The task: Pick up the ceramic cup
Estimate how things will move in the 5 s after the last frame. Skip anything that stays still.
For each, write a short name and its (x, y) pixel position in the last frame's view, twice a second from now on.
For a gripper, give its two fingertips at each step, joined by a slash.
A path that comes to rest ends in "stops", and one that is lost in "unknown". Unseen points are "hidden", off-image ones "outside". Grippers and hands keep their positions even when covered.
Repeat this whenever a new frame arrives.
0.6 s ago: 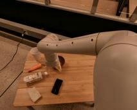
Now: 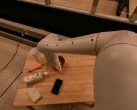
robot's right gripper: (47, 72)/(61, 71) (47, 72)/(61, 71) (47, 72)/(61, 71) (47, 72)/(61, 71) (40, 66)/(53, 63) (32, 54)/(44, 51) (30, 49)/(41, 45) (35, 48)/(46, 45) (37, 51)/(47, 49) (37, 54)/(48, 52) (36, 57)/(43, 55)

